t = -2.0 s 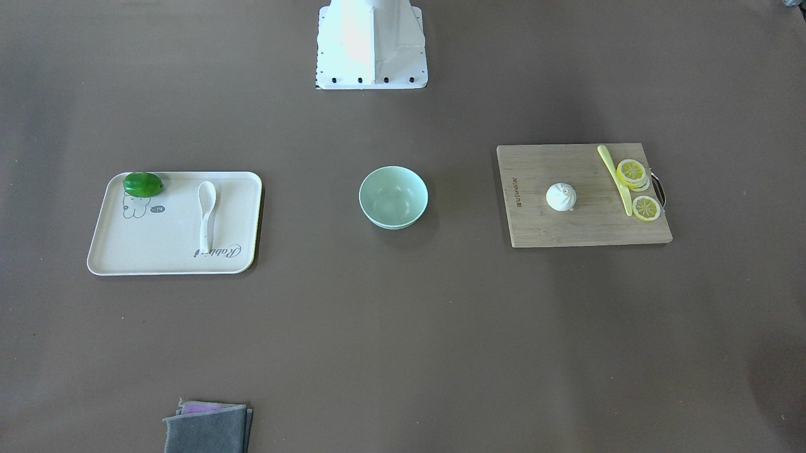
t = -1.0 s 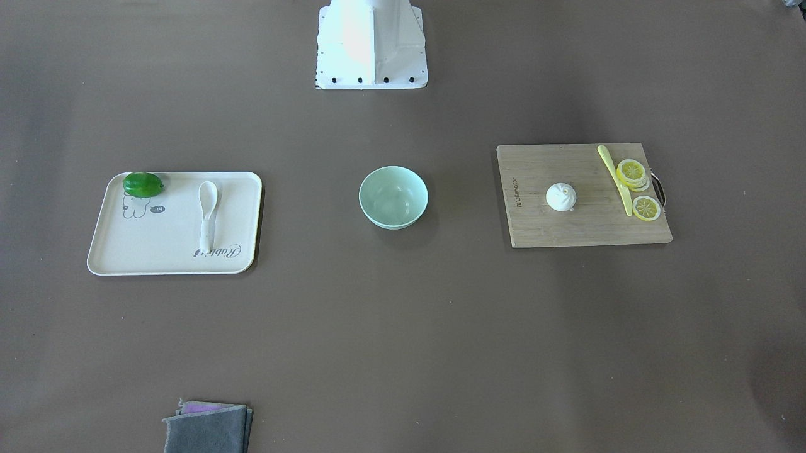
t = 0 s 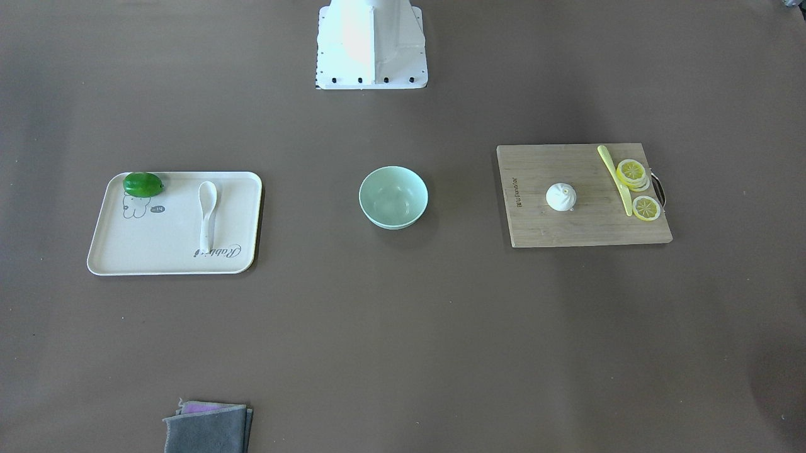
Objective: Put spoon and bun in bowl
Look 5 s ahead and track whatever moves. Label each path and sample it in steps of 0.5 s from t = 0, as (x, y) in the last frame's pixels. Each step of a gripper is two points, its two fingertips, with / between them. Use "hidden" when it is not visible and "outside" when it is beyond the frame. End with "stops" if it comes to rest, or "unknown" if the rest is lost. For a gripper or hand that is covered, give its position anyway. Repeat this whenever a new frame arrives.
robot's left gripper: outside outside (798, 205)/(746, 184) (714, 217)/(668, 197) (650, 221)/(604, 205) (614, 219)/(569, 202) (607, 217)/(563, 201) stops
robot's right gripper: outside outside outside outside (86, 188)/(31, 197) (162, 202)/(110, 205) (207, 219)/(160, 221) (224, 227)/(178, 230) (228, 231)/(183, 235) (224, 228)/(182, 232) (218, 230)/(192, 233)

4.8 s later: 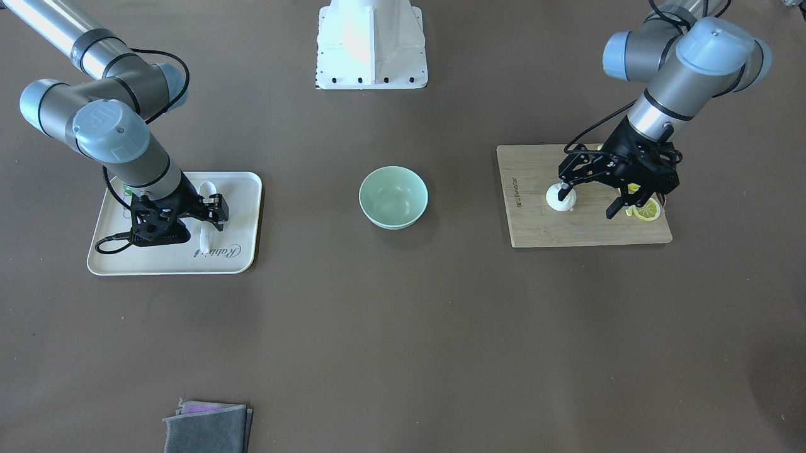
white ceramic spoon: (206, 213) (208, 205) (210, 197) (224, 188) (250, 182) (293, 183) (336, 185) (370, 189) (387, 199) (390, 211) (390, 211)
white steamed bun: (560, 196) (560, 196) (560, 196) (560, 196) (558, 196) (547, 195) (537, 193) (529, 193) (523, 194) (495, 196) (453, 193)
robot's left gripper: (606, 215)/(562, 199) (606, 216)/(562, 199) (605, 215)/(561, 200) (598, 204)/(557, 190) (580, 195)/(546, 183) (565, 192)/(555, 189) (549, 187)/(543, 184) (536, 186)/(532, 184) (535, 187)/(531, 185) (498, 191)/(494, 189) (417, 173)/(413, 171)
robot's right gripper: (221, 229)/(185, 232) (217, 230)/(194, 232) (213, 224)/(205, 224) (229, 202)/(220, 202) (249, 199)/(240, 200) (279, 190)/(271, 191) (328, 189)/(320, 190) (381, 209)/(373, 209) (394, 210)/(386, 211) (399, 217)/(360, 218) (309, 218)/(260, 223)

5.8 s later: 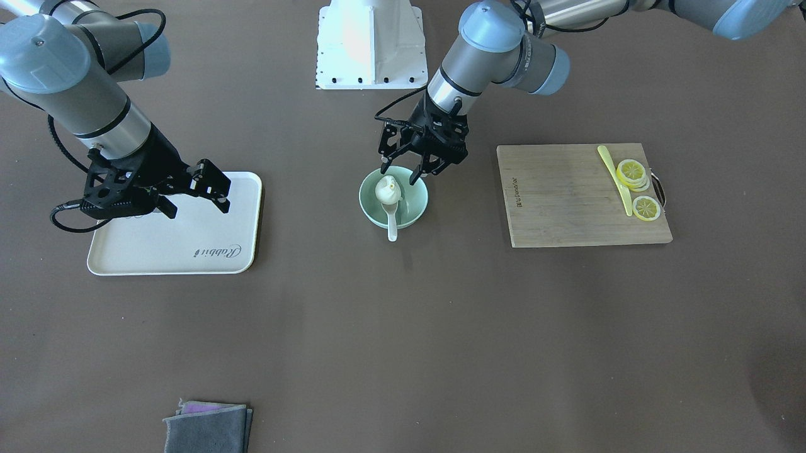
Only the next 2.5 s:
robot's left gripper: (407, 182)/(388, 174) (467, 200)/(422, 189) (622, 209)/(567, 204) outside/(791, 190) outside outside
robot's right gripper: (224, 209)/(175, 215) (114, 203)/(62, 214) (12, 207)/outside outside outside outside

